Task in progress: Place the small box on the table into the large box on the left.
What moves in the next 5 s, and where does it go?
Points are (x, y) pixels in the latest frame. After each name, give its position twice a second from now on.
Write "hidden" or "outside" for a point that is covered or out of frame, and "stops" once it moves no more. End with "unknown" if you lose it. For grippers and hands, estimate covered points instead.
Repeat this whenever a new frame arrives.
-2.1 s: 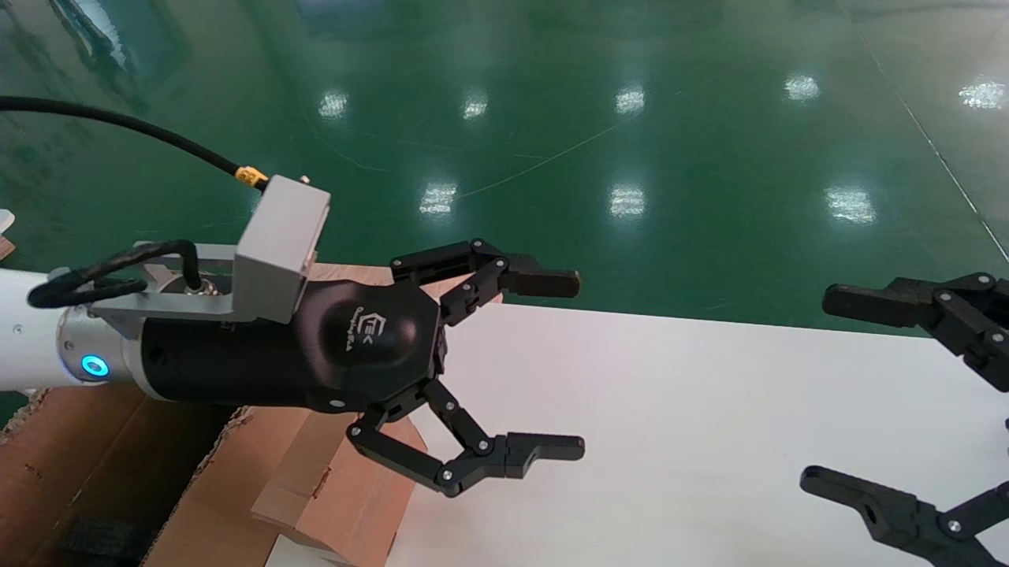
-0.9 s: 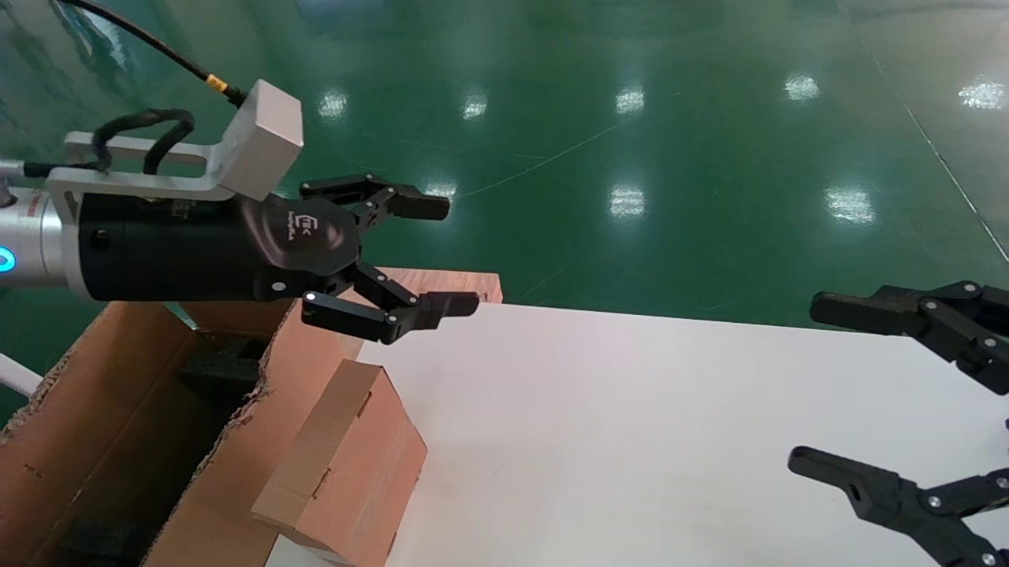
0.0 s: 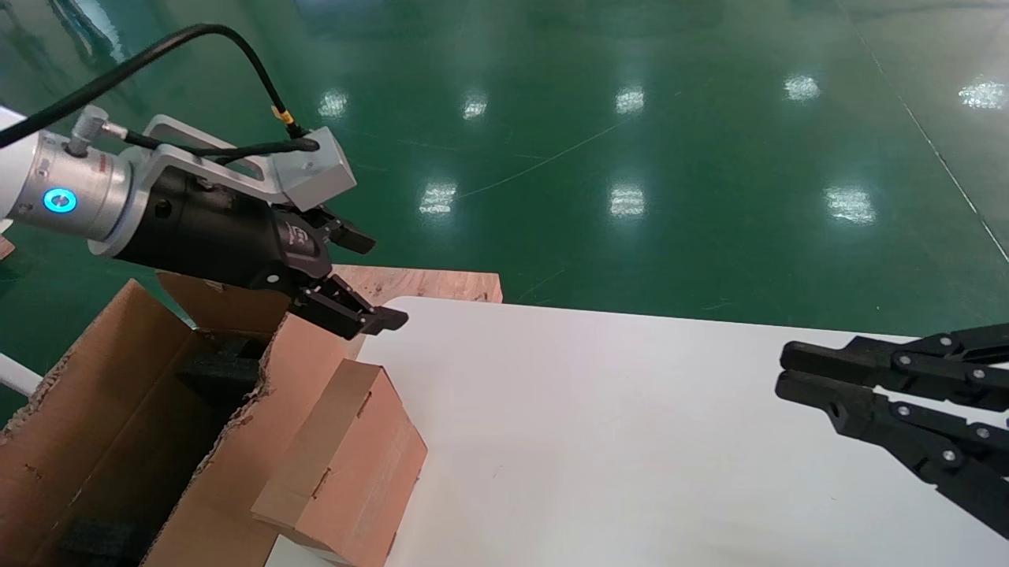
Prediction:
small cardboard box: (342, 466) (342, 466) (343, 466) (343, 466) (342, 466) (342, 466) (342, 466) (342, 466) (340, 465) (311, 407) (253, 284)
robot's left gripper: (379, 284) (375, 286) (372, 338) (373, 342) (351, 399) (342, 420) (339, 422) (337, 430) (337, 429) (340, 431) (357, 383)

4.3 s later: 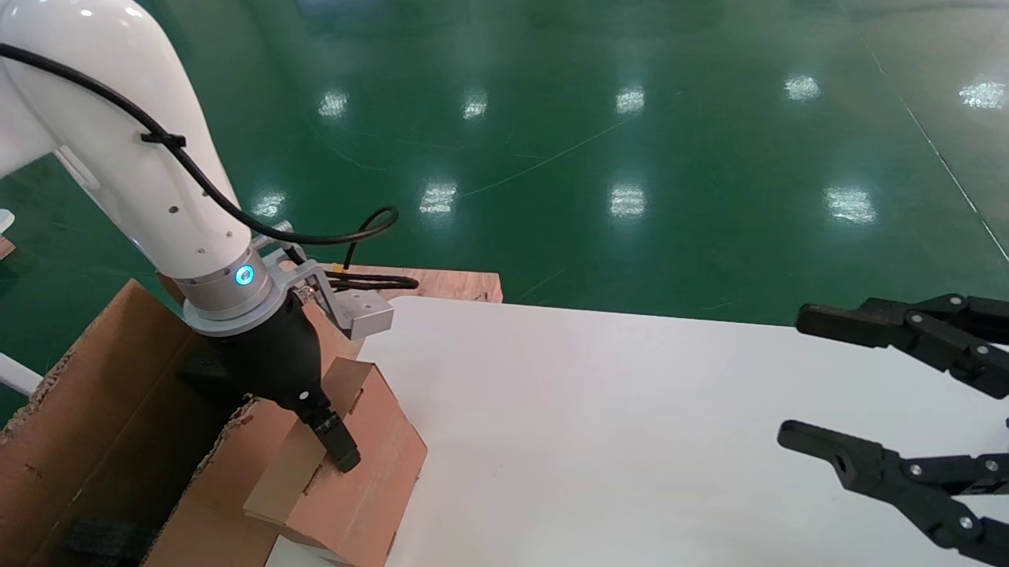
small cardboard box: (337, 465) (280, 341) (223, 218) (166, 95) (127, 221) (128, 339) (146, 404) (139, 410) (128, 416) (106, 439) (79, 447)
robot's left gripper: (339, 432) (344, 428) (338, 222) (167, 64) (82, 221) (135, 318) (176, 389) (171, 395) (146, 404) (124, 421) (85, 434)

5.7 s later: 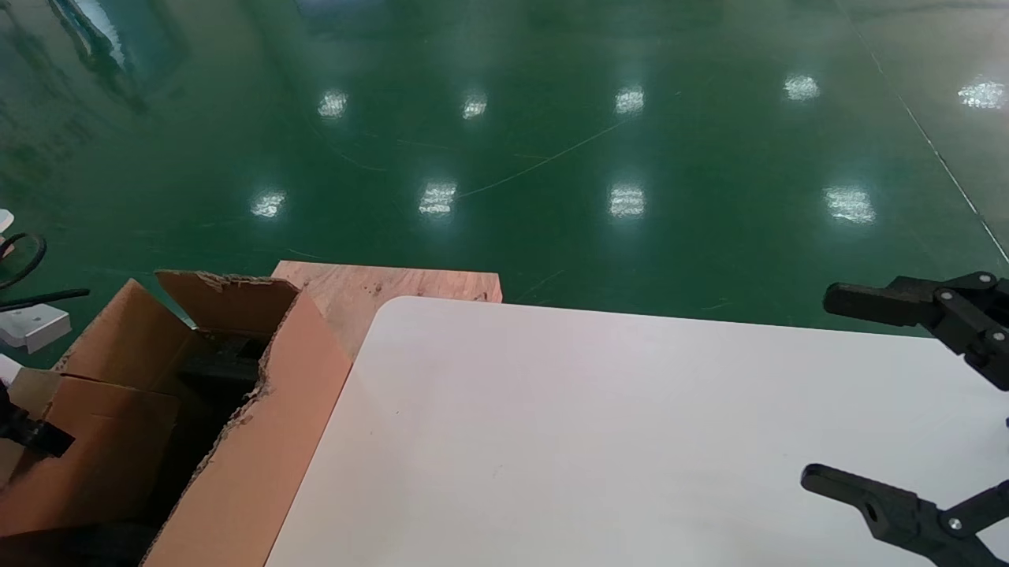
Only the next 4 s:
small cardboard box: (66, 455) (61, 452) (55, 468) (44, 477) (39, 480) (66, 472) (112, 471) (158, 470) (177, 469)
robot's left gripper: (57, 446) (49, 442) (38, 464) (11, 482) (2, 488) outside outside (144, 327) (327, 203)

